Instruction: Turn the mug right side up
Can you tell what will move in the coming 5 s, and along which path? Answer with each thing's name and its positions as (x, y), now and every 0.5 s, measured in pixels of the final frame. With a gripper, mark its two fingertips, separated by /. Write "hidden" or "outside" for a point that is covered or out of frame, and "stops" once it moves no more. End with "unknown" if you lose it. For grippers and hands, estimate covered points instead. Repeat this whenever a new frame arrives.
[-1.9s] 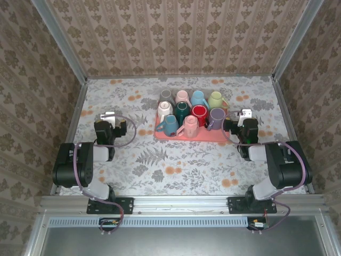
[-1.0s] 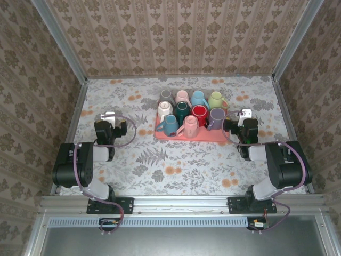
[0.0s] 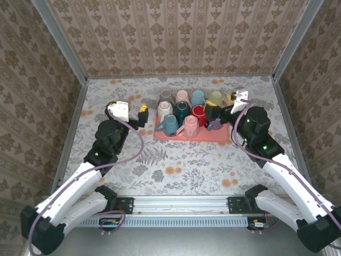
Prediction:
large pink mug: (190, 126) (190, 126) (190, 126) (190, 126) (190, 126) (191, 127) (194, 115) (196, 104) (195, 97) (188, 103) (173, 111)
robot's left gripper: (119, 101)/(142, 105) (122, 129)/(144, 133) (123, 130)/(144, 132) (122, 131)/(142, 133) (124, 131)/(144, 133) (125, 131)/(144, 134) (127, 132)/(146, 134) (160, 117)/(166, 113) (178, 114)/(178, 108) (179, 110)/(179, 110) (162, 121)/(163, 121)
robot's right gripper: (208, 101)/(228, 95) (208, 119)/(228, 121) (188, 121)/(207, 129) (188, 119)/(205, 128) (183, 123)/(200, 131) (185, 125)/(197, 130) (190, 123)/(203, 128) (196, 108)/(205, 110) (195, 104)/(201, 103) (190, 111)/(197, 108) (193, 112)/(204, 109)

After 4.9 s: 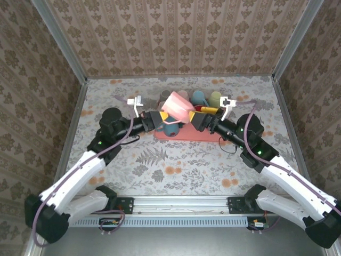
large pink mug: (178, 108) (155, 125) (140, 136) (138, 137) stops
robot's left gripper: (167, 115)/(167, 115) (146, 141)/(147, 142) (137, 144)/(139, 144) (133, 145)/(135, 145) (131, 145)/(138, 146) (125, 138)/(135, 138) (136, 120)/(148, 124) (114, 125)/(129, 127) (115, 125)/(130, 128) stops
robot's right gripper: (190, 112)/(201, 109) (190, 119)/(204, 116) (190, 123)/(203, 119) (190, 123)/(203, 120) (190, 123)/(203, 120) (190, 121)/(205, 116) (179, 106)/(194, 104) (157, 98)/(172, 97) (159, 104)/(175, 103) (158, 107)/(172, 105) (156, 108)/(172, 105)

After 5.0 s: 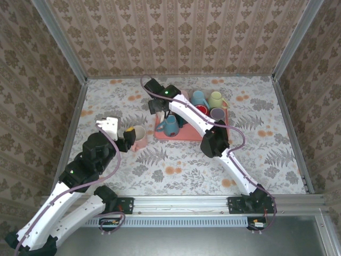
white mug: (165, 111) (165, 111) (164, 113) (165, 112) (164, 110) (162, 99) (168, 97) (173, 95) (178, 94) (173, 102) (168, 128)
robot's left gripper: (117, 125)/(132, 128) (117, 125)/(132, 128) (117, 125)/(132, 128) (118, 125)/(132, 128) (118, 126)/(132, 128) (131, 123)/(144, 128) (160, 110)/(164, 110) (165, 108)/(166, 107) (172, 106)/(171, 105) (167, 113)/(167, 112) (162, 138)/(164, 140)
robot's right gripper: (156, 108)/(172, 105) (159, 108)/(171, 106) (158, 111)/(173, 111) (160, 111)/(172, 110) (159, 107)/(171, 106) (162, 90)/(175, 92) (177, 91)/(183, 95) (186, 88)/(189, 91) (184, 90)/(185, 93) (180, 99)/(186, 100) (192, 113)/(209, 113)

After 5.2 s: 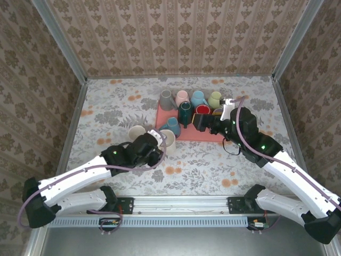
white mug: (166, 142) (155, 139) stops
dark green mug: (185, 114) (185, 114) (185, 114) (185, 114) (185, 114) (185, 114) (185, 114) (185, 114) (185, 113) (186, 112) (193, 103)
robot's left gripper: (158, 150)/(160, 151) (150, 148)/(152, 148) (149, 147)/(152, 148) (149, 144)/(156, 146) (138, 125)/(146, 128) (145, 125)/(153, 128) (142, 125)/(151, 128) (141, 123)/(149, 127) (141, 123)/(150, 126) (142, 124)/(150, 127) (143, 124)/(154, 128)
robot's right gripper: (195, 115)/(212, 114) (195, 120)/(213, 119) (195, 121)/(212, 121) (195, 122)/(212, 121) (189, 118)/(207, 116) (189, 100)/(206, 98) (181, 102)/(198, 101) (180, 107)/(195, 106) (179, 109)/(194, 107) (180, 108)/(192, 106) (192, 90)/(206, 91)

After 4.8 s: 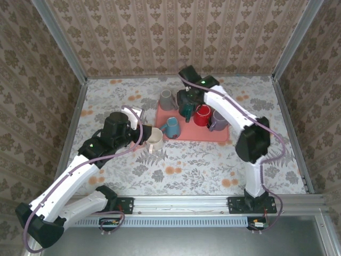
dark green mug: (186, 107) (202, 95) (201, 92) (200, 96) (199, 99) (195, 112) (187, 139) (179, 144) (175, 141) stops
robot's left gripper: (141, 123)/(150, 127) (161, 119)/(170, 120) (185, 115)/(189, 112) (189, 111)/(190, 108) (191, 111)/(191, 109) (185, 115)/(186, 114) (177, 147)/(179, 149) (170, 149)/(173, 151) (169, 147)/(171, 148) stops
robot's right gripper: (183, 100)/(196, 99) (207, 88)/(216, 95) (209, 85)/(213, 93) (208, 92)/(210, 100) (206, 96)/(207, 102) (206, 99)/(211, 108) (220, 103)/(231, 110) (218, 109)/(231, 116) (217, 112)/(230, 118) stops

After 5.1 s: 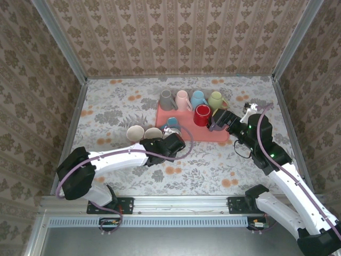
blue flowered mug: (172, 128) (172, 128) (172, 128) (172, 128) (172, 128) (172, 128) (172, 128) (176, 121) (184, 108) (195, 100) (198, 98)
robot's left gripper: (166, 147)/(169, 148) (164, 147)/(168, 148) (162, 141)/(168, 143) (141, 118)/(150, 120) (133, 119)/(142, 121) (130, 116)/(139, 118) (130, 117)/(139, 119) (131, 117)/(140, 119) (133, 118)/(143, 120) (160, 115)/(166, 114) (180, 113)/(180, 106)
robot's right gripper: (216, 111)/(229, 118) (216, 112)/(228, 120) (215, 113)/(228, 120) (201, 112)/(216, 116) (170, 120)/(189, 121) (165, 119)/(184, 121) (165, 124)/(182, 125) (169, 122)/(181, 123) (183, 103)/(195, 106) (196, 103)/(207, 100) (198, 103)/(209, 97)

